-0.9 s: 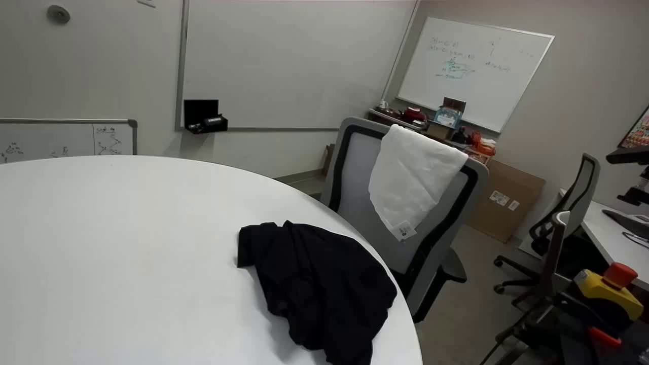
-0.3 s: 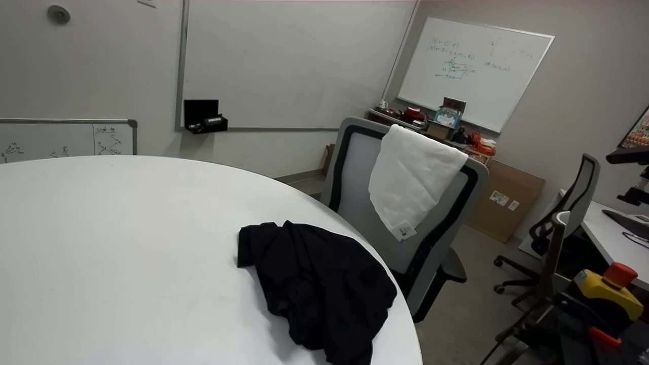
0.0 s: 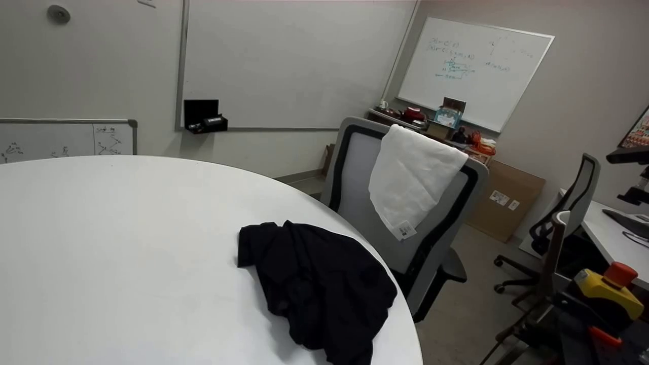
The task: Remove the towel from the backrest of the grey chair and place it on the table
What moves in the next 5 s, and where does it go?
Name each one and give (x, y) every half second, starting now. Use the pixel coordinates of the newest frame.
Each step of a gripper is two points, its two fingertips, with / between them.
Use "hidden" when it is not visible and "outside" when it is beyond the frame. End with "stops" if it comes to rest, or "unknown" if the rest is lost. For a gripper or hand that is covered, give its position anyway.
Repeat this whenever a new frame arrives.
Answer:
gripper: outside (592, 47)/(594, 17) (552, 82)/(528, 65) (517, 93)/(496, 81) (489, 109)/(471, 108) (465, 135)/(450, 141) (455, 150)/(443, 158) (450, 152)/(445, 155) (444, 150)/(440, 152) (446, 139)/(442, 142) (462, 120)/(457, 122)

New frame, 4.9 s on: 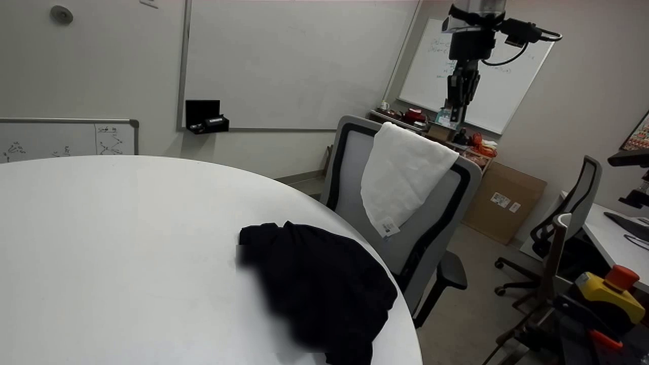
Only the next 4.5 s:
white towel: (404, 173) (403, 173) (403, 173) (403, 173) (402, 173) (402, 172) (407, 171) (429, 157) (445, 129) (422, 189)
gripper: (459, 122)/(455, 123) (467, 119)/(458, 124) (464, 130)/(453, 141) (461, 141)/(450, 152) (456, 151)/(452, 155) (452, 150)/(452, 150) (451, 148)/(451, 148) (460, 99)/(460, 99) (504, 24)/(505, 23) (506, 29)/(507, 29)

